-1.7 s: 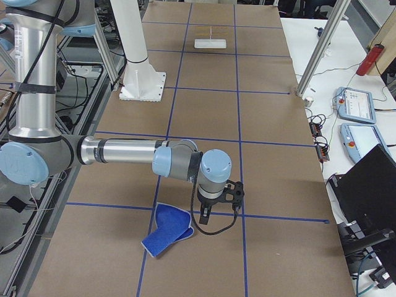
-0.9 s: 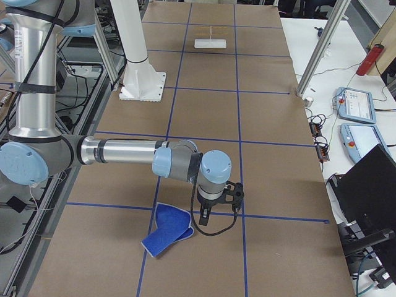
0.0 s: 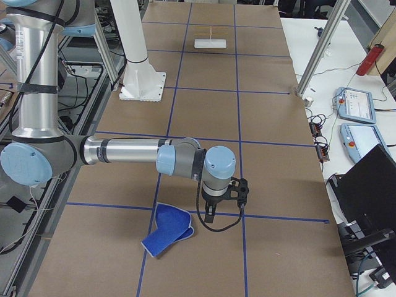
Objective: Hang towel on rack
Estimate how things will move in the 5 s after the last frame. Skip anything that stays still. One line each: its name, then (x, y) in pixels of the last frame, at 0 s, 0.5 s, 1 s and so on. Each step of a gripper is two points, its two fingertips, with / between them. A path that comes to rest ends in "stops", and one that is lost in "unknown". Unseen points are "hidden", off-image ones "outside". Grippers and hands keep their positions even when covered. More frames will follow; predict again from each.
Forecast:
blue and grey towel: (168, 229) (168, 229) (168, 229) (168, 229) (167, 233) (166, 236) (168, 235) (179, 224) (194, 204) (218, 157) (235, 111)
robot's left gripper: outside outside outside outside outside outside outside outside outside outside/(248, 1) (244, 17)/(249, 20)
robot's right gripper: (212, 194)/(209, 217) (210, 200)/(207, 223) (194, 209)/(195, 232) (176, 215)/(178, 237) (171, 225)/(174, 246) (170, 233)/(173, 253) (173, 233)/(174, 240) (178, 222)/(178, 224) (199, 194)/(199, 196) (224, 143)/(224, 145) (239, 101)/(239, 102)

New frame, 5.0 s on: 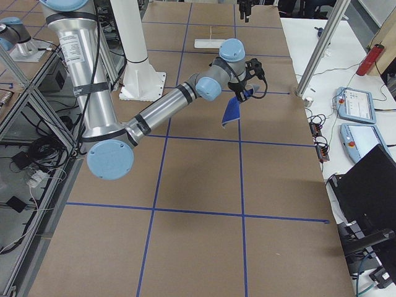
blue and grey towel: (236, 107) (229, 90) (222, 74) (219, 73) (217, 72) (216, 71) (216, 70) (221, 57) (227, 43) (227, 33) (220, 31)
robot's left gripper: (244, 19)/(248, 22) (240, 35)/(245, 37) (235, 47)/(242, 46) (230, 57)/(237, 55) (230, 58)/(237, 55) (234, 59)/(235, 59) (235, 59)/(235, 59) (237, 49)/(237, 49) (235, 32)/(235, 32) (228, 13)/(228, 13) (219, 12)/(219, 12)
robot's right gripper: (239, 98)/(240, 99) (232, 78)/(233, 79) (222, 69)/(223, 70) (218, 66)/(218, 67) (216, 67)/(217, 68) (215, 67)/(216, 67) (215, 65)/(216, 66) (214, 67)/(217, 77) (223, 76)/(225, 89) (228, 89)/(230, 102) (230, 95)/(231, 108)

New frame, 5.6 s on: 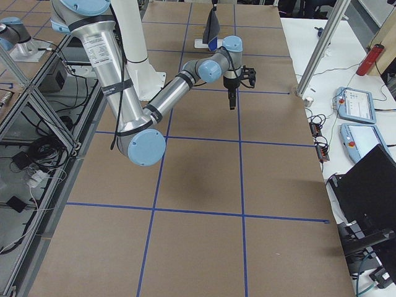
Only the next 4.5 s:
robot's left gripper: (217, 10)/(217, 10) (213, 11)/(213, 11) (213, 12)/(213, 12) (217, 9)/(217, 10) (225, 5)/(225, 8) outside/(229, 1) outside outside stops
robot's right gripper: (231, 96)/(232, 109) (231, 96)/(232, 108) (231, 95)/(232, 108) (230, 96)/(231, 108) (232, 107)/(232, 120) (241, 131)/(243, 147) (238, 165)/(239, 185) (225, 184)/(224, 205) (215, 191)/(213, 213) (215, 189)/(213, 211)

